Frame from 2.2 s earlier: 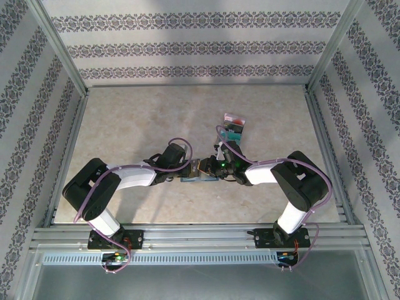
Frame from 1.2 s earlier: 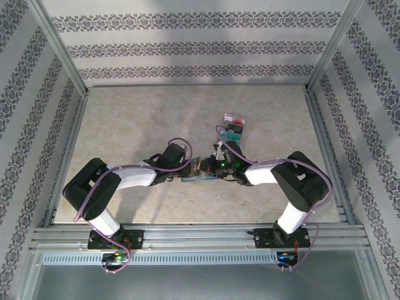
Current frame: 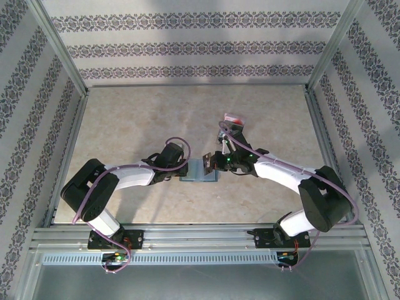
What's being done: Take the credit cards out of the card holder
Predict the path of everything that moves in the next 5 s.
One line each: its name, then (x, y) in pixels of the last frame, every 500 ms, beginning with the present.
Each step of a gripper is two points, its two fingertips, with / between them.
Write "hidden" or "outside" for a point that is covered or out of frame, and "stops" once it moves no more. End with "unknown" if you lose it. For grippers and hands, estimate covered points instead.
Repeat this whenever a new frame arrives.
black credit card: (208, 163) (219, 141) (224, 133) (228, 129) (232, 124) stops
robot's left gripper: (183, 167)/(186, 167) (178, 163)/(181, 163) (164, 154)/(181, 155) (151, 155)/(173, 155) (145, 156)/(168, 155) (143, 156)/(165, 154) stops
robot's right gripper: (211, 164)/(211, 164) (222, 141)/(222, 141) (228, 131)/(229, 131) (229, 127)/(229, 126) (232, 123)/(232, 122) (232, 127)/(232, 126) (233, 125)/(234, 125) (233, 122)/(233, 122) (233, 125)/(233, 124) (235, 129)/(235, 129) (234, 130)/(236, 127)

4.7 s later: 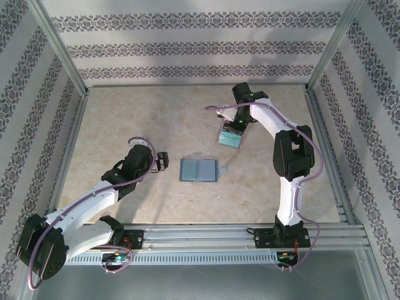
blue card holder: (199, 171) (199, 171) (199, 171) (199, 171) (199, 171) (199, 171) (199, 171) (199, 171) (199, 171) (204, 171) (208, 171)
robot's left gripper: (141, 157)/(163, 156) (141, 157)/(163, 155) (143, 160)/(165, 158) (145, 159)/(166, 157) (137, 165)/(157, 159) (133, 167)/(152, 159) (133, 168)/(152, 159) (133, 168)/(153, 159) (134, 168)/(153, 159) (136, 165)/(155, 158) (138, 162)/(157, 156)
robot's right gripper: (234, 130)/(235, 128) (235, 126)/(238, 122) (229, 129)/(236, 125) (211, 157)/(220, 154) (190, 170)/(202, 167) (182, 172)/(194, 168) (183, 173)/(194, 169) (185, 172)/(191, 170) (189, 171)/(194, 170) (199, 172)/(205, 169) (209, 171)/(216, 169)

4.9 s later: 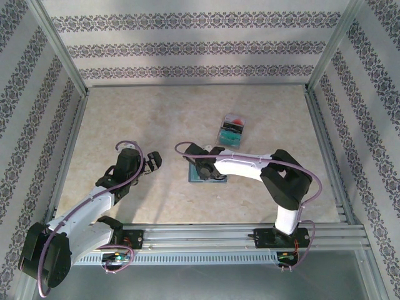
robot's left gripper: (137, 163)/(157, 156) (143, 160)/(163, 155) (158, 161)/(177, 160) (183, 166)/(193, 168) (191, 171)/(198, 173) (192, 171)/(197, 172) (188, 170)/(193, 170) (189, 172)/(193, 173) (189, 174)/(192, 174) stops
robot's right gripper: (207, 172)/(214, 170) (215, 169)/(222, 168) (222, 169)/(228, 168) (228, 170)/(233, 170) (222, 163)/(227, 163) (207, 168)/(210, 168) (204, 169)/(207, 169) (203, 169)/(207, 169) (201, 167)/(205, 168) (205, 171)/(209, 171) (204, 171)/(207, 172)

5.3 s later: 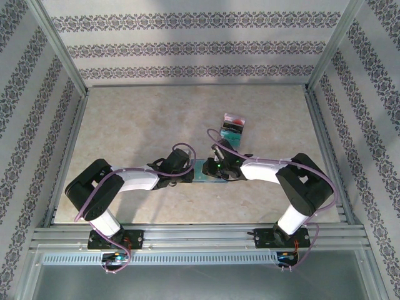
teal credit card: (201, 171) (199, 169) (199, 169) (199, 169) (199, 169) (202, 168) (204, 168) (206, 168) (209, 168) (212, 163) (218, 150)
robot's left gripper: (192, 174)/(192, 174) (192, 174)/(192, 174) (191, 174)/(192, 174) (191, 174)/(192, 174) (191, 174)/(192, 174) (191, 174)/(192, 174) (191, 174)/(192, 174) (191, 174)/(192, 174) (189, 172)/(189, 172) (184, 171)/(185, 171) (182, 165)/(186, 165)
robot's right gripper: (204, 170)/(207, 171) (199, 166)/(202, 168) (199, 166)/(201, 167) (201, 166)/(203, 167) (201, 166)/(203, 167) (203, 166)/(205, 167) (206, 166)/(207, 166) (208, 166)/(208, 167) (212, 168)/(212, 169) (214, 165)/(214, 165) (223, 150)/(223, 150)

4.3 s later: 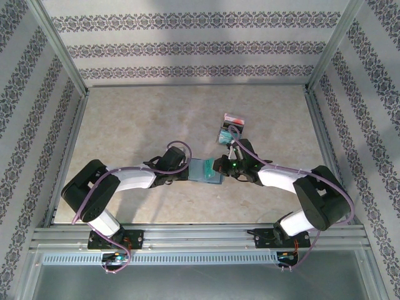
teal credit card: (209, 168) (215, 155) (221, 143) (227, 133) (229, 135) stops
robot's left gripper: (186, 172)/(186, 172) (182, 169)/(185, 169) (180, 165)/(190, 166) (171, 163)/(192, 165) (166, 161)/(187, 163) (164, 162)/(185, 164) (163, 162)/(185, 164) (163, 162)/(184, 163) (162, 162)/(183, 163) stops
robot's right gripper: (213, 167)/(213, 167) (217, 157)/(217, 157) (231, 138)/(231, 138) (228, 131)/(228, 131) (232, 136)/(232, 136) (232, 132)/(232, 132) (232, 130)/(232, 129) (230, 132)/(230, 132) (232, 134)/(233, 132) (231, 133)/(236, 128) (218, 140)/(229, 135)

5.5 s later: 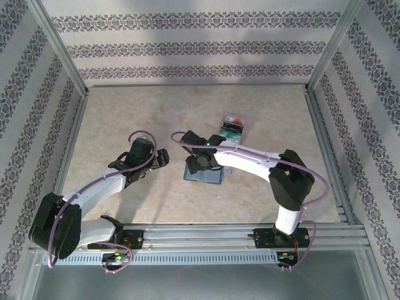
robot's left gripper: (144, 161)/(164, 156) (139, 163)/(159, 156) (139, 164)/(159, 157) (141, 163)/(160, 156) (149, 161)/(168, 158) (172, 164)/(183, 165) (184, 168)/(193, 170) (190, 173)/(194, 174) stops
robot's right gripper: (195, 166)/(211, 161) (188, 172)/(203, 167) (190, 174)/(202, 170) (198, 172)/(207, 169) (207, 174)/(216, 171) (215, 171)/(222, 169) (227, 173)/(233, 172) (218, 165)/(224, 166) (206, 170)/(209, 171) stops

